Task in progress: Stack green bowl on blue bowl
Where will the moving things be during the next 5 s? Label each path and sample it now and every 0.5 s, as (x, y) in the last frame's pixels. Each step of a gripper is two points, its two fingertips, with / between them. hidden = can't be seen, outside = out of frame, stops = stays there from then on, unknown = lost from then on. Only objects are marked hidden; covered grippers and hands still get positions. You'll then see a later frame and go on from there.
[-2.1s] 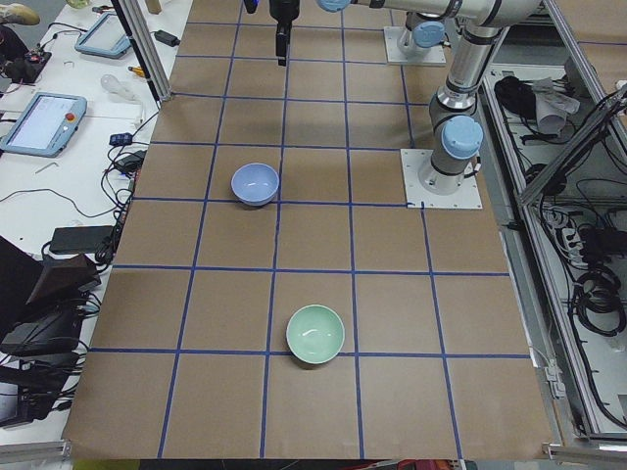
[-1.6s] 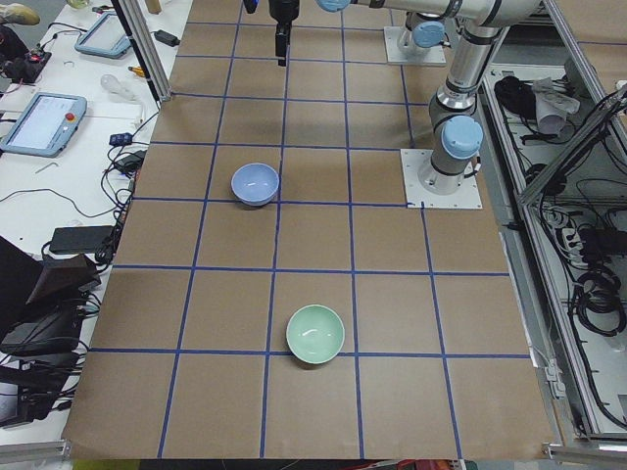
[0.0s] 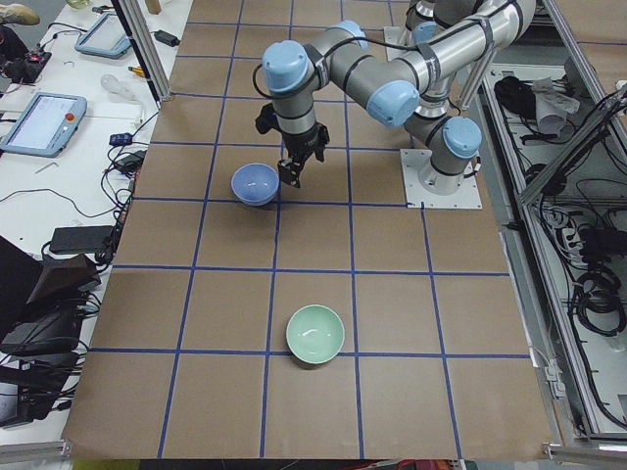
green bowl: (315, 334) (315, 334) (315, 334) (315, 334) (316, 334) (316, 334) (313, 332) (304, 328) (296, 323) (276, 277) (253, 222)
black robot gripper: (297, 187)/(321, 162) (309, 269)/(345, 251) (314, 301)/(351, 292) (317, 326)/(354, 327) (323, 337)/(352, 340) (330, 339)/(347, 340) (333, 338)/(340, 339) (327, 332)/(333, 334) (321, 327)/(327, 329) (300, 282)/(306, 283) (277, 227)/(283, 229)

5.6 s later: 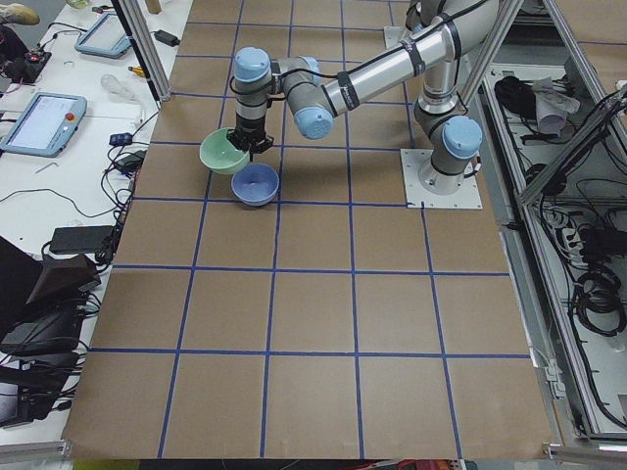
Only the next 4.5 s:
green bowl: (224, 152) (238, 164) (245, 170) (248, 173) (252, 176) stops
black robot gripper: (248, 158)/(253, 159) (260, 169)/(265, 170) (267, 175)/(272, 176) (270, 177)/(275, 178) (273, 178)/(278, 179) (259, 165)/(281, 164) (255, 146)/(283, 143) (268, 118)/(286, 111) (281, 90)/(289, 80) (290, 70)/(291, 57)

